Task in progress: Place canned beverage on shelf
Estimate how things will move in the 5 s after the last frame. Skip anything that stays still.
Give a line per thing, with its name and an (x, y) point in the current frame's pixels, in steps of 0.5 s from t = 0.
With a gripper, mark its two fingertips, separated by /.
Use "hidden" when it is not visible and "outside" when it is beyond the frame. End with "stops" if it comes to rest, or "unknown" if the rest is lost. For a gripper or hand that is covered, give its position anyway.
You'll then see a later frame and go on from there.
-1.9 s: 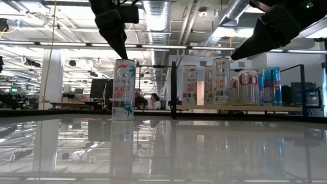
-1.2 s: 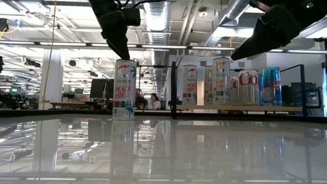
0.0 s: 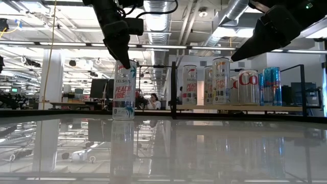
white Celsius Peach Vibe can: (124, 90) (156, 60) (172, 61) (185, 70) (192, 75) (191, 76) (190, 77) stops
robot's left gripper: (129, 71)/(129, 69) (150, 47)/(152, 40) (186, 31)/(189, 23) (194, 49)/(198, 46) (190, 59)/(193, 57) stops

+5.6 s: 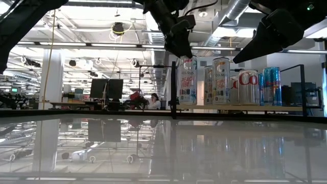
white Celsius Peach Vibe can: (188, 80) (188, 80) (190, 80) (193, 80) stops
robot's left gripper: (187, 61)/(192, 58) (186, 62)/(190, 59) (187, 62)/(191, 59) (191, 63)/(195, 61) (191, 64)/(195, 62) (190, 64)/(195, 62) (190, 65)/(195, 62) (185, 49)/(190, 46) (155, 39)/(157, 34) (140, 36)/(140, 29) (114, 43)/(112, 33)
robot's right gripper: (233, 61)/(234, 60) (233, 61)/(234, 60) (233, 61)/(234, 60) (233, 61)/(234, 60) (233, 62)/(234, 60) (233, 62)/(234, 60) (233, 61)/(234, 60) (233, 61)/(234, 59) (229, 56)/(232, 55) (254, 7)/(254, 9) (264, 6)/(264, 6)

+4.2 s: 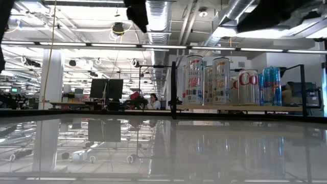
robot's left gripper: (147, 32)/(148, 25) (135, 30)/(133, 19) (103, 46)/(101, 37) (88, 62)/(86, 54) (88, 57)/(77, 45) stops
robot's right gripper: (234, 32)/(236, 35) outside/(263, 1) (256, 23)/(256, 23) (250, 60)/(250, 60) (258, 54)/(258, 54) stops

